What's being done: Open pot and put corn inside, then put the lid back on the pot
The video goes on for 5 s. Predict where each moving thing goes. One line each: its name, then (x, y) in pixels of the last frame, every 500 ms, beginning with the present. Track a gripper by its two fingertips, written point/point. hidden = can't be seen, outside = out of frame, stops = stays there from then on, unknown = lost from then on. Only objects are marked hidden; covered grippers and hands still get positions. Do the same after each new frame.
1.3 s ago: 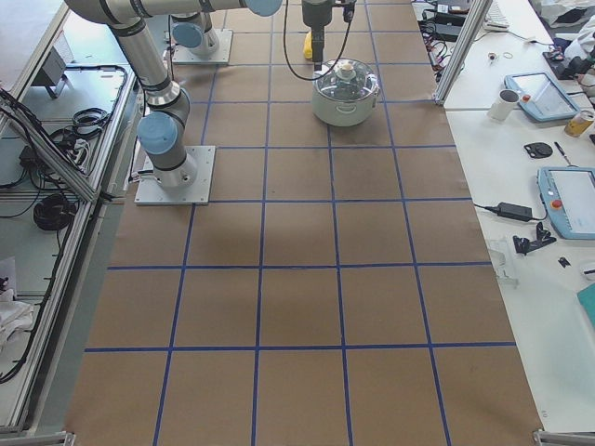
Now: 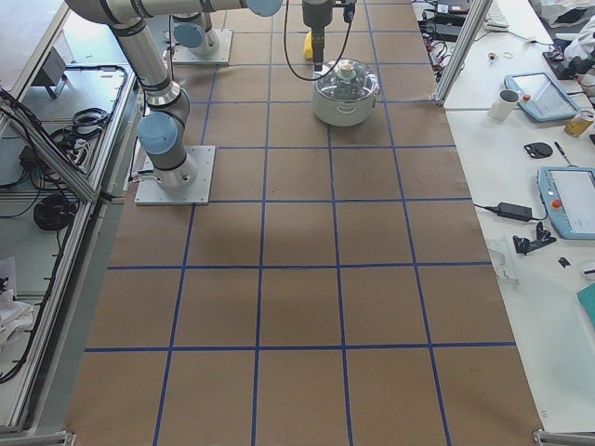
robot's left gripper: outside outside outside outside outside (304, 13)/(324, 14) (303, 35)/(322, 36) (302, 40)/(320, 45) (303, 41)/(321, 46) (303, 45)/(321, 51) (304, 48)/(321, 53)
robot's right gripper: (320, 54)/(320, 72) (320, 55)/(320, 73) (321, 56)/(322, 74) (337, 59)/(339, 76) (356, 56)/(356, 73) (349, 58)/(348, 73) (346, 65)/(345, 79) (351, 67)/(350, 79) (350, 70)/(350, 79) (352, 68)/(352, 76) (353, 56)/(353, 65)

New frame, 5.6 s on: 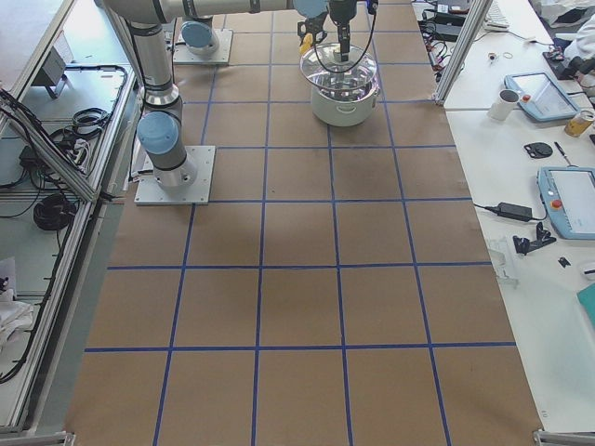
glass pot lid: (338, 67) (329, 71) (319, 75) (315, 77) (315, 77) (315, 77) (316, 77) (316, 77) (317, 78) (318, 78) (325, 77)
yellow corn cob: (306, 44) hidden hidden hidden hidden (351, 63) (351, 75) (352, 86) (349, 88) (346, 89) (344, 90)
robot's left gripper: (301, 51)/(310, 54) (308, 33)/(317, 36) (322, 20)/(330, 22) (335, 29)/(343, 30) (347, 49)/(356, 50) (345, 69)/(354, 70) (349, 82)/(357, 82) (348, 86)/(357, 86) (346, 87)/(360, 87) (342, 80)/(363, 80) (337, 61)/(361, 63)
robot's right gripper: (344, 53)/(345, 62) (331, 61)/(332, 70) (322, 63)/(323, 72) (322, 63)/(323, 73) (322, 63)/(323, 73) (322, 63)/(323, 72) (322, 62)/(323, 72) (322, 62)/(324, 72) (322, 63)/(324, 72) (323, 64)/(324, 73) (331, 66)/(332, 75)

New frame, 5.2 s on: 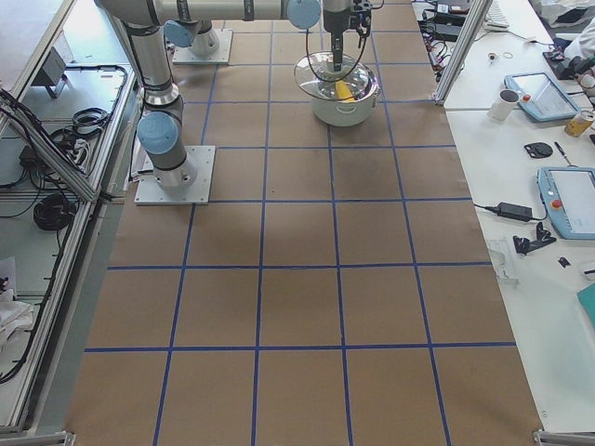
glass pot lid: (332, 75) (337, 76) (342, 77) (346, 77) stops
robot's left gripper: (336, 48)/(359, 51) (326, 16)/(346, 20) outside outside outside outside outside stops
robot's right gripper: (337, 64)/(338, 72) (345, 60)/(345, 68) (351, 65)/(351, 72) (351, 66)/(350, 74) stops

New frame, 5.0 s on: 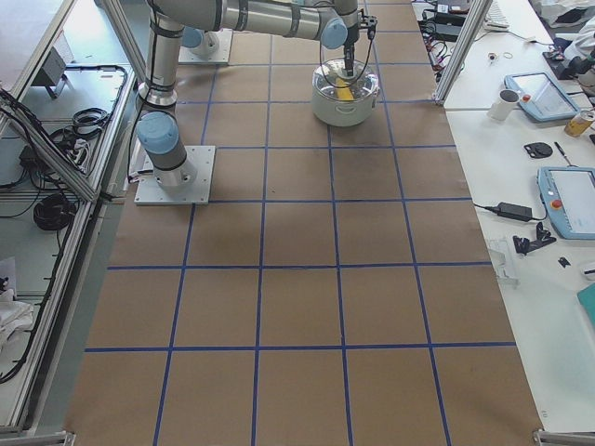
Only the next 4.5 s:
robot's right gripper: (351, 70)/(351, 78) (351, 71)/(351, 78) (353, 67)/(352, 78) (352, 50)/(351, 66) (337, 42)/(336, 58) (320, 36)/(320, 52) stops

